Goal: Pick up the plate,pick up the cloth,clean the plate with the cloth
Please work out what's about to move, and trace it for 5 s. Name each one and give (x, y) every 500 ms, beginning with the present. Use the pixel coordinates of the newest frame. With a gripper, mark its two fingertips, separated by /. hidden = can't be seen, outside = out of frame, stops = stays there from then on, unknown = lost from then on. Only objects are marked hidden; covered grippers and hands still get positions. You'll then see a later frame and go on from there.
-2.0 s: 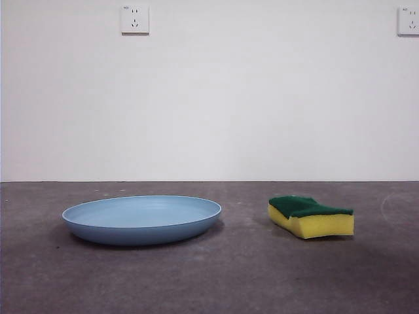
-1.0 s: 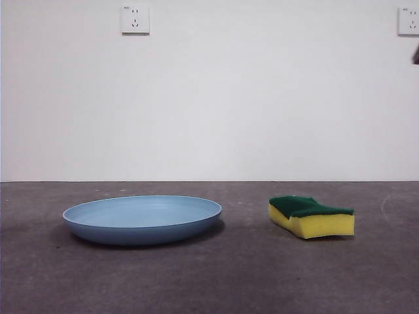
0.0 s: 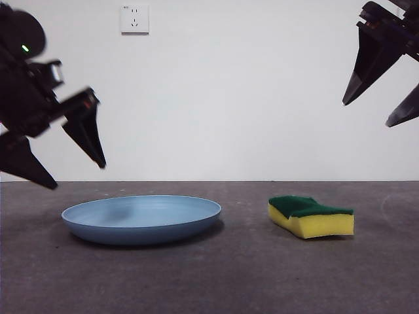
blue plate: (142, 220) (142, 220) (144, 210) (126, 144) (123, 132) (135, 142) (183, 168) (211, 157) (213, 160) (221, 158) (224, 151)
yellow and green sponge: (311, 217) (311, 217) (311, 217) (311, 217) (309, 219) (287, 205) (213, 144) (210, 159) (278, 159) (295, 162) (245, 136)
left gripper: (55, 188)/(103, 167) (67, 219)/(107, 212) (88, 199)/(94, 198) (72, 126)/(78, 125) (69, 113)/(75, 111) (81, 122)/(86, 121) (124, 145)/(129, 144) (147, 136)/(152, 134) (146, 139)/(152, 138) (154, 137)/(159, 136) (155, 137)/(160, 135)
right gripper: (344, 104)/(388, 125) (344, 104)/(387, 125) (331, 100)/(372, 118) (299, 181)/(334, 185) (299, 212)/(318, 211) (283, 199)/(291, 199) (211, 136)/(219, 137) (206, 149)/(215, 150) (271, 154)/(279, 155) (286, 157)/(293, 158) (240, 134)/(247, 135)

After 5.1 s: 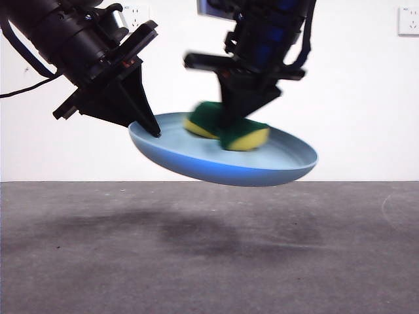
blue plate: (223, 149) (149, 199) (147, 218) stops
yellow and green sponge: (227, 126) (243, 72) (296, 22) (302, 159) (309, 214) (313, 214) stops
left gripper: (154, 137)/(159, 135) (96, 178)/(102, 177) (81, 198)/(114, 201) (67, 83)/(110, 70) (56, 53)/(102, 33) outside outside outside (3, 24)/(9, 21) outside outside
right gripper: (223, 126)/(230, 127) (235, 67)/(243, 68) (289, 15)/(297, 16) (299, 152)/(307, 153) (291, 208)/(319, 205) outside outside (383, 22)/(387, 27) (390, 33)/(394, 39) stops

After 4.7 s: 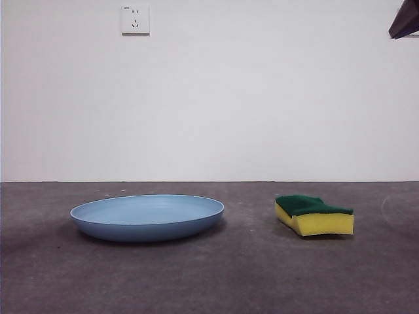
right gripper: (390, 33)/(394, 39) (390, 33)/(394, 39) (390, 33)/(394, 39) (390, 33)/(394, 39) (390, 33)/(394, 38) (405, 13)/(409, 17) outside outside outside outside outside

